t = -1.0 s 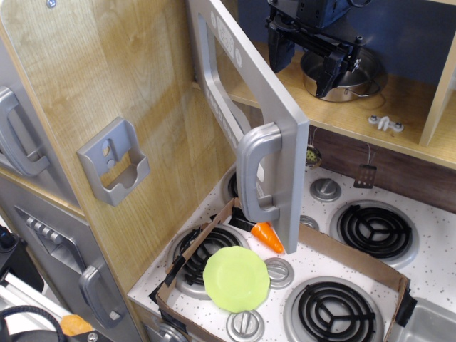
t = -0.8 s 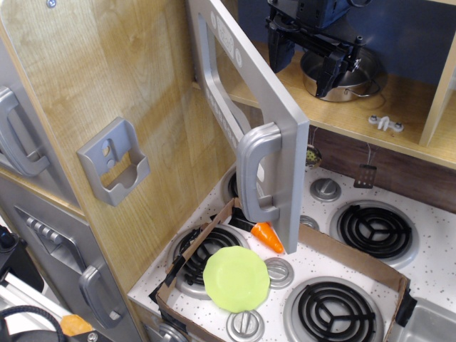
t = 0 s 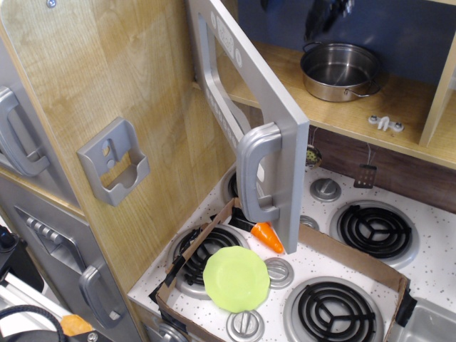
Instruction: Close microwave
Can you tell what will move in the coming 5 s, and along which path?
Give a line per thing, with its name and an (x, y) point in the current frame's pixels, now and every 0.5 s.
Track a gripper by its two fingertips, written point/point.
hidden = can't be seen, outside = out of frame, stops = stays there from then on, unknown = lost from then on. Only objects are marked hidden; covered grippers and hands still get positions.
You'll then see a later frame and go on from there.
gray microwave door: (242, 100) (242, 100) (242, 100) (242, 100) (243, 100) (263, 92) (283, 83) (297, 73) (309, 62) (312, 57) (314, 54)
black robot gripper: (264, 10)/(308, 39) outside (158, 0)/(209, 12) (162, 65)/(215, 105) (190, 103)/(238, 136) (221, 87)/(269, 118) (259, 58)/(306, 90) (285, 45)/(329, 74) (303, 27)/(347, 56) (312, 15)/(356, 44) (318, 8)/(363, 35)

